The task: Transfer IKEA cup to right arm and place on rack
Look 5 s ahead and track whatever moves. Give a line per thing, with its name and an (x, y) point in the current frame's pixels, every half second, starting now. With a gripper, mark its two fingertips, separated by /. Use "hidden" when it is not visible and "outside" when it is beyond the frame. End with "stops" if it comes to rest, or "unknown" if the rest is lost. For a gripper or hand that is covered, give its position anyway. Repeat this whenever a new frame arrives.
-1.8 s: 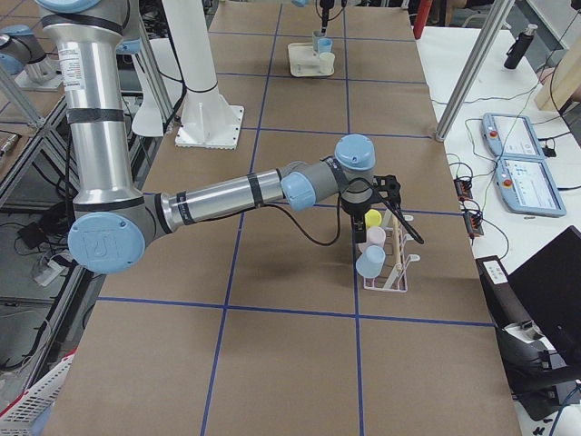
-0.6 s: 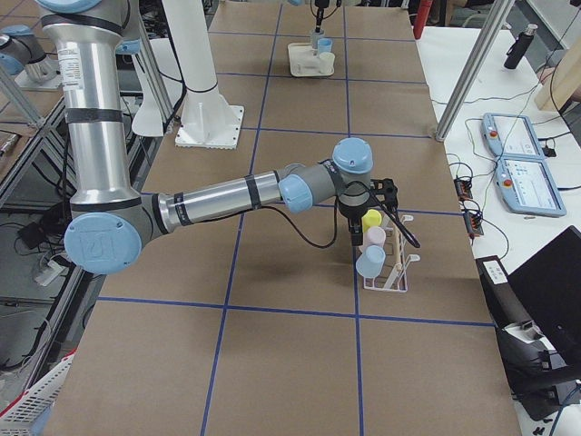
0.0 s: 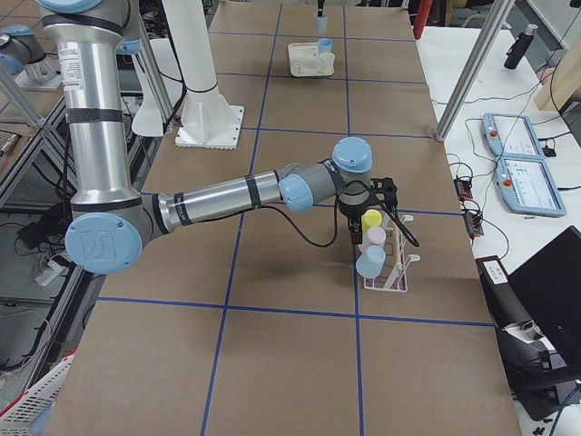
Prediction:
grey cup: (320, 24) (321, 22) (321, 20) (319, 25) (313, 39) (310, 37) (309, 32) (307, 27) (305, 25) (302, 25) (299, 27)
robot's left gripper: (319, 16)/(319, 16) (319, 7)/(319, 7) (321, 10)/(321, 10) (313, 21)/(313, 20) (309, 35)/(309, 35) (307, 42)/(307, 42) (302, 41)/(302, 41) (303, 33)/(303, 32) (299, 32)/(300, 31) (297, 31)/(297, 30) (291, 34)/(291, 34)
robot's right gripper: (352, 214)/(356, 241) (353, 189)/(353, 215) (339, 146)/(336, 173) (322, 108)/(318, 136) (320, 86)/(316, 114) (318, 72)/(315, 101) (314, 50)/(311, 79) (302, 34)/(300, 63) (295, 28)/(292, 55) (297, 26)/(294, 52) (297, 24)/(293, 49)

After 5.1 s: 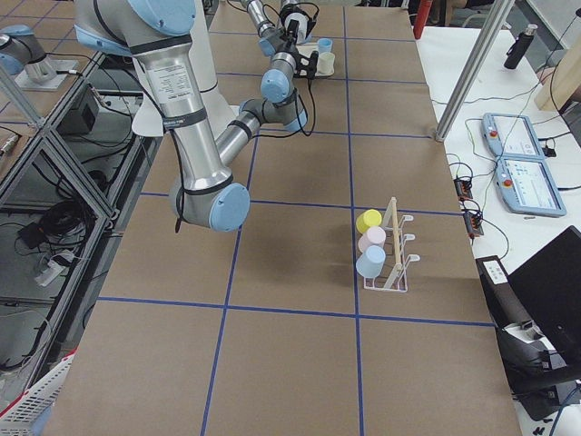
grey cup: (299, 27) (297, 28) (295, 29) (295, 29) (295, 29) (295, 29) (295, 29) (295, 29) (295, 29) (308, 42) (333, 67)
robot's left gripper: (290, 34)/(291, 34) (288, 35)/(289, 34) (288, 35)/(288, 35) (288, 35)/(289, 35) (288, 35)/(289, 35) (288, 35)/(289, 35) (288, 36)/(288, 35) (288, 36)/(288, 36) (287, 37)/(288, 35) (285, 39)/(294, 22) (301, 38)/(310, 15)
robot's right gripper: (297, 24)/(293, 49) (295, 24)/(292, 50) (294, 23)/(290, 48) (294, 24)/(290, 46) (294, 24)/(291, 47) (295, 23)/(292, 47) (297, 24)/(293, 48) (296, 25)/(293, 46) (296, 26)/(293, 44) (298, 27)/(295, 44) (323, 44)/(320, 62)

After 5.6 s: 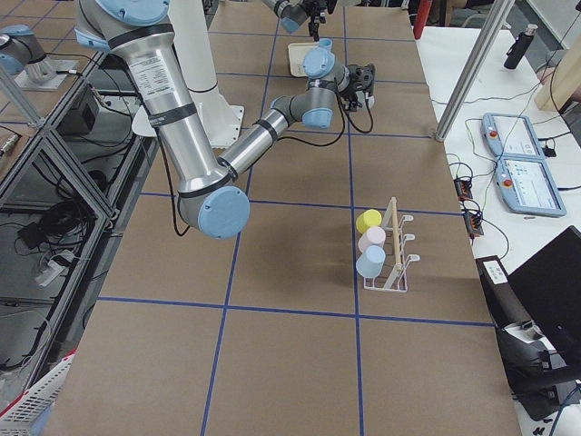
grey cup: (365, 98) (379, 126) (399, 151) (420, 175) (425, 191) (420, 200) (416, 207) (413, 214) (409, 219) (407, 223) (407, 223)
robot's left gripper: (317, 40)/(323, 24) (335, 30)/(338, 20) (349, 19)/(350, 13) (352, 11)/(352, 8) (349, 10)/(349, 7) stops
robot's right gripper: (362, 88)/(360, 106) (379, 117)/(380, 133) (403, 142)/(405, 158) (429, 164)/(431, 181) (427, 176)/(429, 193) (424, 186)/(426, 203) (420, 194)/(422, 211) (416, 198)/(418, 215) (412, 203)/(413, 220) (412, 197)/(414, 221) (411, 182)/(414, 206)

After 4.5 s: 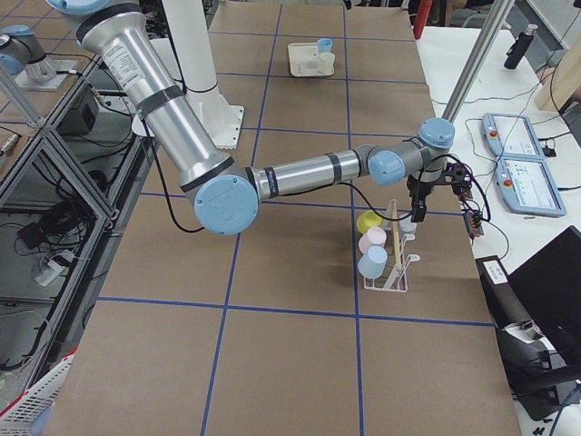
light blue cup: (325, 46) (325, 46) (325, 46) (325, 46) (325, 46) (325, 46) (325, 47) (326, 45) (328, 36) stops
robot's left gripper: (349, 9)/(349, 7) (348, 6)/(346, 7) (335, 5)/(334, 10) (326, 12)/(326, 18) (324, 26)/(324, 33) (324, 31)/(325, 39) (322, 38)/(323, 46) (322, 45)/(322, 48) (327, 37)/(327, 38) (327, 23)/(327, 23) (330, 19)/(330, 20)
robot's right gripper: (412, 197)/(414, 220) (411, 182)/(414, 206) (390, 176)/(394, 201) (359, 171)/(363, 196) (346, 176)/(350, 201) (342, 179)/(345, 204) (342, 179)/(345, 204) (342, 179)/(345, 204) (340, 180)/(343, 205) stops

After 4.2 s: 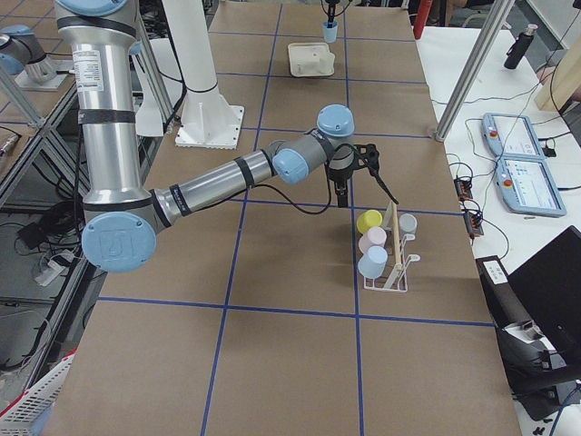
light blue cup: (330, 32) (331, 34) (332, 36) (333, 38) (332, 37) (331, 35) (330, 34) (323, 29) (315, 23) (307, 18) (300, 19)
robot's left gripper: (329, 29)/(329, 29) (327, 20)/(327, 21) (333, 23)/(333, 23) (331, 35)/(331, 35) (326, 39)/(326, 39) (324, 36)/(324, 36) (327, 40)/(327, 39) (322, 37)/(322, 36) (311, 33)/(311, 32) (303, 29)/(303, 29) (292, 30)/(292, 29)
robot's right gripper: (339, 180)/(343, 205) (338, 181)/(341, 205) (337, 176)/(340, 201) (339, 159)/(338, 184) (336, 140)/(332, 166) (330, 118)/(325, 145) (324, 99)/(319, 127) (324, 77)/(320, 105) (321, 49)/(315, 78) (316, 31)/(310, 59) (309, 25)/(304, 53)

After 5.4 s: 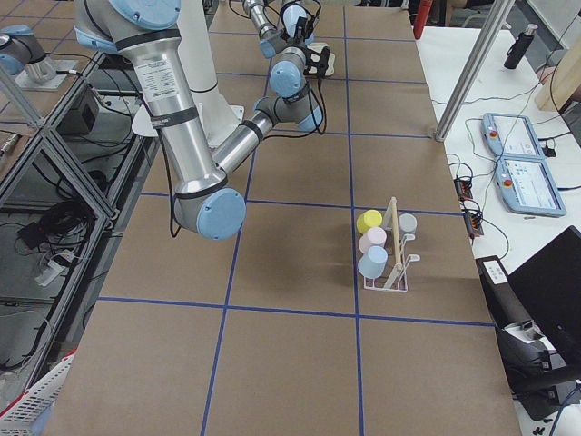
light blue cup: (295, 20) (294, 23) (293, 26) (292, 27) (291, 28) (291, 29) (293, 30) (295, 30) (298, 31) (309, 38) (333, 68)
robot's left gripper: (290, 31)/(290, 31) (290, 35)/(291, 34) (289, 38)/(290, 37) (287, 40)/(288, 39) (286, 41)/(287, 40) (285, 43)/(286, 40) (282, 48)/(292, 30) (285, 48)/(297, 24) (301, 48)/(312, 24) (313, 45)/(322, 22) (325, 48)/(330, 27)
robot's right gripper: (304, 24)/(299, 52) (301, 23)/(297, 50) (300, 22)/(295, 49) (299, 22)/(295, 49) (298, 23)/(294, 47) (297, 24)/(294, 44) (297, 25)/(294, 44) (298, 25)/(294, 44) (302, 26)/(298, 45) (309, 30)/(306, 48) (330, 56)/(327, 75)

